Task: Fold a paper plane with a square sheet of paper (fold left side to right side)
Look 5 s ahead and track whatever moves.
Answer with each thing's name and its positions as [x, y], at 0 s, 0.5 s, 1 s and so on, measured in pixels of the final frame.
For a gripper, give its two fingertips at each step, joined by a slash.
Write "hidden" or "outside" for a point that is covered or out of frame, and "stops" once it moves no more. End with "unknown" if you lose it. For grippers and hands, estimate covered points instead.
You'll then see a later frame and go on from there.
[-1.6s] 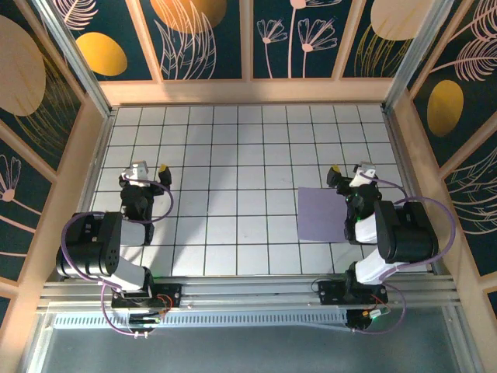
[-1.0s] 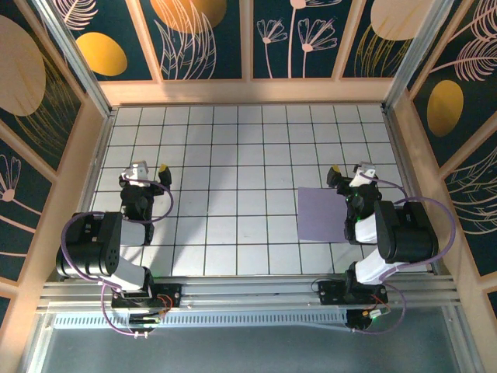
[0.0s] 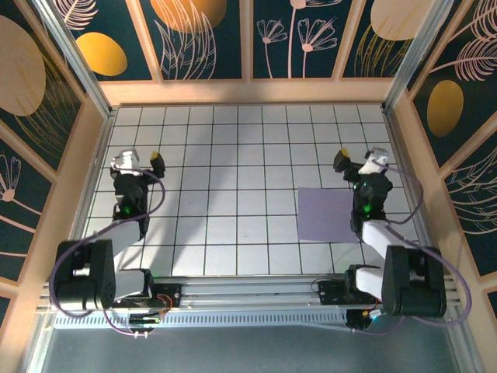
purple square paper sheet: [327, 214] [327, 214] [322, 216] [308, 219] [280, 214] [273, 212] [268, 211] [268, 211] [268, 210] [268, 209] [272, 202]
robot's left gripper: [125, 160]/[153, 154] [172, 171]/[189, 157] [195, 177]/[211, 165] [194, 179]/[211, 166] [195, 181]/[212, 168] [203, 185]/[217, 174] [237, 208]/[247, 203] [247, 220]/[257, 216] [246, 219]/[257, 215] [247, 218]/[257, 214] [248, 215]/[259, 209]
robot's right gripper: [345, 151]/[372, 157] [318, 174]/[338, 184] [298, 208]/[316, 217] [280, 214]/[298, 222] [245, 206]/[262, 214] [235, 198]/[254, 205] [278, 179]/[301, 186] [274, 195]/[298, 198] [268, 194]/[292, 193] [264, 202]/[284, 200] [266, 206]/[276, 206]

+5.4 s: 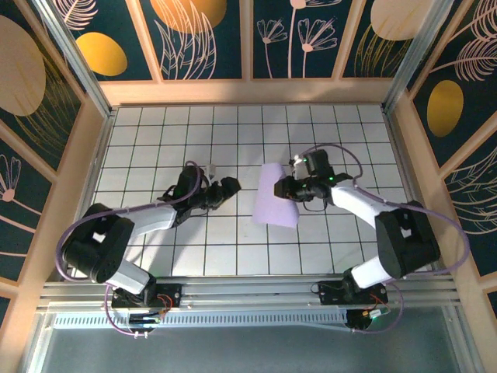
purple square paper sheet: [276, 196] [279, 182] [271, 178] [264, 178] [263, 184] [260, 197] [258, 202] [261, 202] [263, 201] stops
robot's left gripper: [230, 196]/[241, 187] [237, 170]/[245, 170] [244, 164]/[248, 168] [249, 171]/[249, 175] [248, 174]/[248, 174] [245, 197]/[245, 197] [236, 200]/[236, 200] [234, 202]/[238, 201] [243, 191]/[253, 188] [257, 193]/[267, 190] [260, 192]/[262, 191]
robot's right gripper: [274, 193]/[279, 194] [273, 178]/[275, 178] [268, 178]/[268, 176] [261, 179]/[262, 178] [269, 170]/[276, 167] [290, 188]/[300, 193] [279, 198]/[281, 199] [273, 195]/[274, 195] stops

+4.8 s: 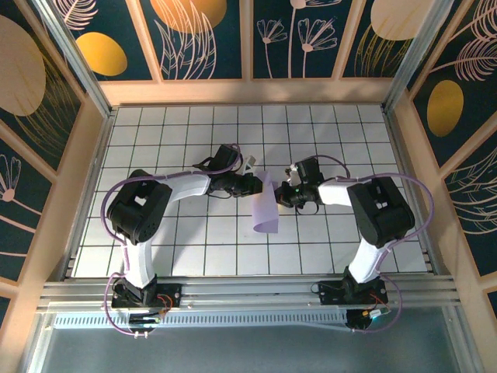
robot's left gripper: [260, 192]/[263, 191] [261, 193]/[261, 193] [262, 194]/[262, 194] [261, 193]/[262, 193] [247, 190]/[257, 189] [248, 201]/[259, 199] [247, 204]/[256, 202] [248, 204]/[257, 203] stops
robot's right gripper: [272, 200]/[273, 200] [283, 188]/[287, 190] [271, 197]/[278, 201] [268, 199]/[270, 201] [270, 205]/[270, 205] [270, 206]/[271, 206] [270, 206]/[274, 209] [291, 191]/[300, 196] [295, 194]/[304, 199] stops

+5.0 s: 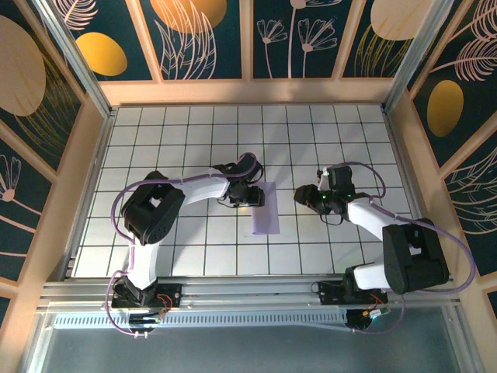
robot's left gripper: [248, 205]/[260, 204] [248, 205]/[260, 205] [247, 205]/[260, 205] [247, 205]/[260, 205] [247, 205]/[260, 205] [247, 205]/[260, 205] [247, 205]/[260, 205] [247, 205]/[260, 205] [247, 205]/[260, 205] [244, 202]/[261, 202] [260, 196]/[262, 196]
robot's right gripper: [295, 197]/[304, 202] [295, 197]/[304, 202] [295, 197]/[304, 202] [294, 198]/[303, 203] [292, 200]/[300, 204] [287, 203]/[295, 207] [281, 203]/[288, 207] [271, 206]/[275, 208] [271, 211]/[271, 212] stops

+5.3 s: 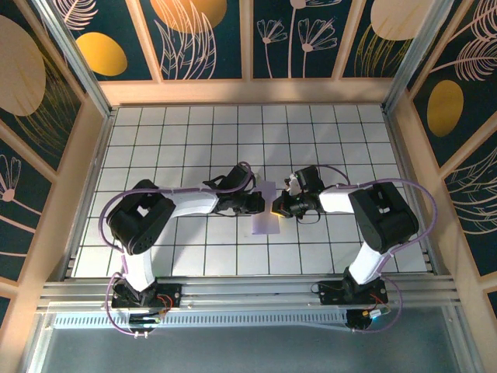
robot's left gripper: [262, 208]/[263, 208] [257, 211]/[257, 211] [244, 209]/[244, 209] [259, 208]/[259, 208] [259, 211]/[259, 211] [259, 211]/[259, 211] [259, 211]/[259, 211] [259, 212]/[259, 212] [252, 226]/[252, 226] [252, 219]/[253, 219] [261, 222]/[262, 222]
robot's right gripper: [271, 212]/[272, 212] [272, 212]/[272, 212] [272, 212]/[272, 212] [272, 212]/[272, 212] [272, 212]/[272, 212] [269, 204]/[269, 204] [259, 200]/[259, 200] stops

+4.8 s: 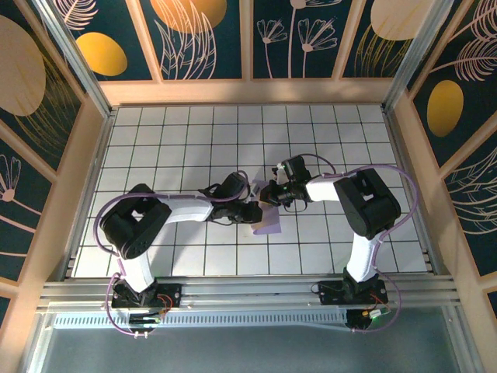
robot's left gripper: [261, 218]/[261, 218] [261, 224]/[261, 224] [259, 232]/[260, 232] [253, 238]/[253, 238] [257, 218]/[257, 218] [258, 219]/[258, 219] [258, 218]/[258, 218] [259, 216]/[259, 216] [262, 206]/[262, 206] [260, 205]/[260, 205] [258, 201]/[258, 201]
robot's right gripper: [260, 200]/[261, 200] [260, 200]/[261, 200] [260, 200]/[261, 200] [260, 200]/[261, 200] [261, 200]/[261, 200] [263, 198]/[265, 199] [269, 209]/[269, 209] [270, 222]/[270, 222] stops

